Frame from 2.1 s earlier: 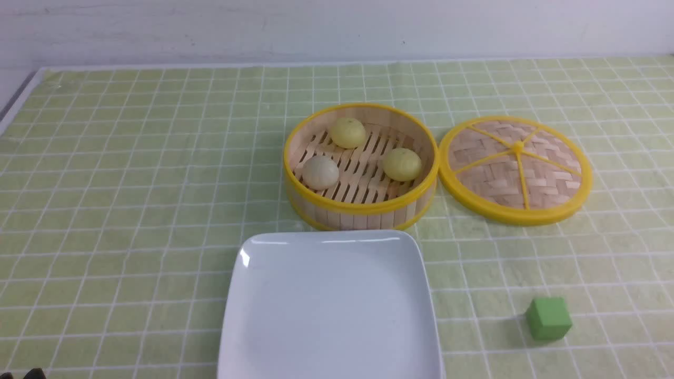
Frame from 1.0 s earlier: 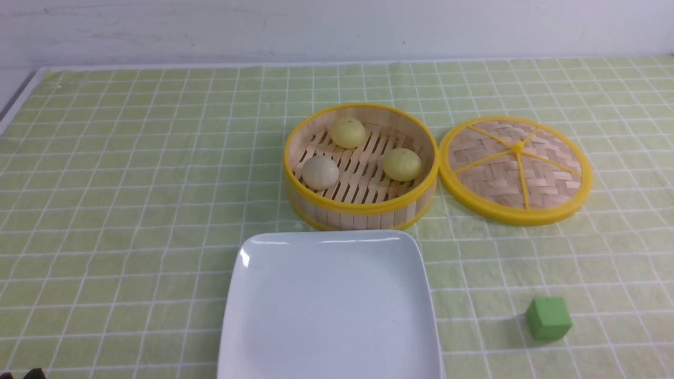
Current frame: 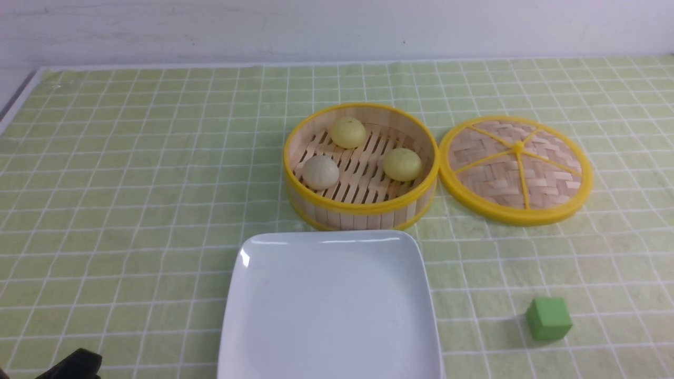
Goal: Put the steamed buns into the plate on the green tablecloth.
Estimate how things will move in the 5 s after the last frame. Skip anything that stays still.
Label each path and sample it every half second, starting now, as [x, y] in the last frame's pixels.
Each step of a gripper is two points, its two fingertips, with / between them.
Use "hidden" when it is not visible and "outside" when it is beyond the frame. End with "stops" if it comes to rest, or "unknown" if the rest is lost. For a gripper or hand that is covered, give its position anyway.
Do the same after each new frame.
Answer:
yellow steamed bun: [401, 164] [401, 164] [401, 164] [401, 164] [401, 165] [394, 187] [368, 277] [366, 288] stops
white steamed bun: [320, 173] [320, 173] [320, 173] [320, 173] [320, 173] [320, 173] [320, 173] [320, 173] [320, 173] [320, 172] [298, 160]
robot's left gripper: outside/[85, 361] [52, 291]/[52, 291] [163, 351]/[163, 351] [151, 339]/[155, 338] [149, 339]/[154, 337] [148, 339]/[155, 337] [146, 335]/[155, 333] [161, 292]/[170, 289] [284, 189]/[285, 189] [312, 158]/[338, 160] [320, 151]/[322, 151]
robot's right gripper: outside outside [573, 311]/[576, 312] [407, 184]/[431, 175] [390, 169]/[415, 159] [407, 157]/[408, 156] [360, 275]/[371, 267] [433, 209]/[445, 199] [594, 264]/[594, 264] [606, 332]/[606, 332] [601, 346]/[602, 346]

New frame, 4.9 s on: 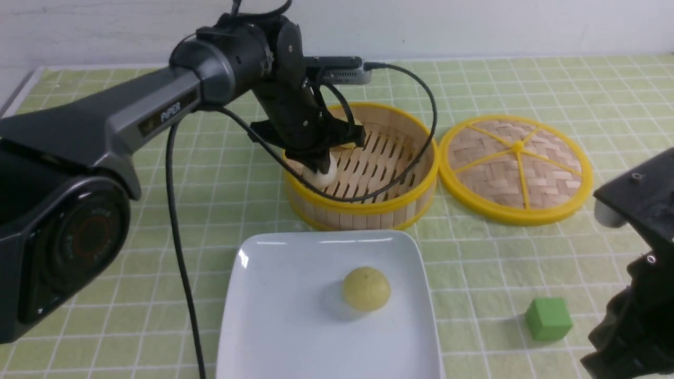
white steamed bun: [319, 168] [215, 128] [264, 256] [276, 284] stops
yellow steamed bun: [348, 133] [348, 133] [348, 133] [348, 133] [347, 133] [347, 134] [330, 105] [304, 55] [283, 57] [285, 262] [286, 339]
robot's left gripper: [324, 167]/[326, 167] [215, 126]/[217, 126] [263, 274]/[281, 274] [300, 155]/[310, 155] [331, 106]/[354, 104] [326, 121]/[357, 121] [326, 145]/[353, 147] [327, 118]/[328, 118] [265, 61]/[267, 61] [274, 345]/[276, 346] [276, 353]/[291, 358]
robot's right gripper: [600, 343]/[601, 342] [588, 331]/[589, 330] [583, 325]/[584, 324] [581, 324]/[584, 322] [567, 311]/[571, 308] [542, 284]/[546, 282] [520, 299]/[525, 296] [522, 311]/[529, 307] [554, 283]/[562, 279] [580, 274]/[590, 269] outside

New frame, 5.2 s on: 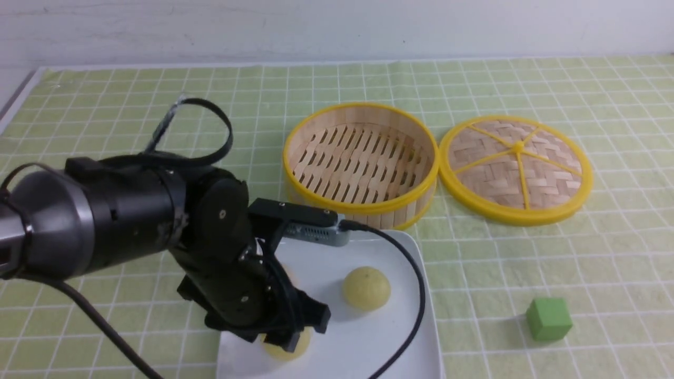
robot's left gripper: [260, 335]/[293, 344] [248, 322]/[290, 335] [253, 324]/[284, 334] [252, 321]/[272, 328] [235, 329]/[240, 331] [168, 272]/[169, 272] [34, 265]/[34, 265] outside [85, 353]/[85, 353] [86, 362]/[87, 362] outside

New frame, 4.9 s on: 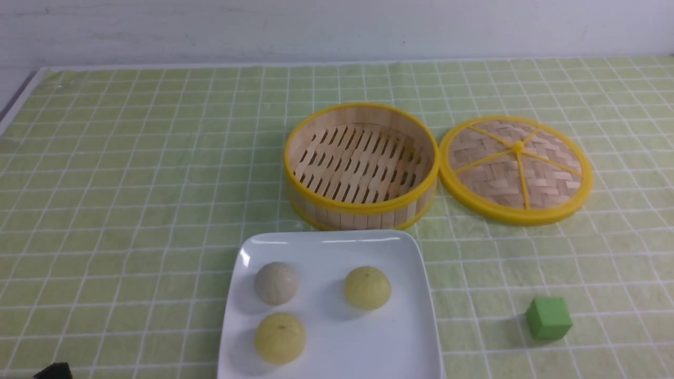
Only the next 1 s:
robot's left gripper: [57, 376]/[59, 376] outside outside

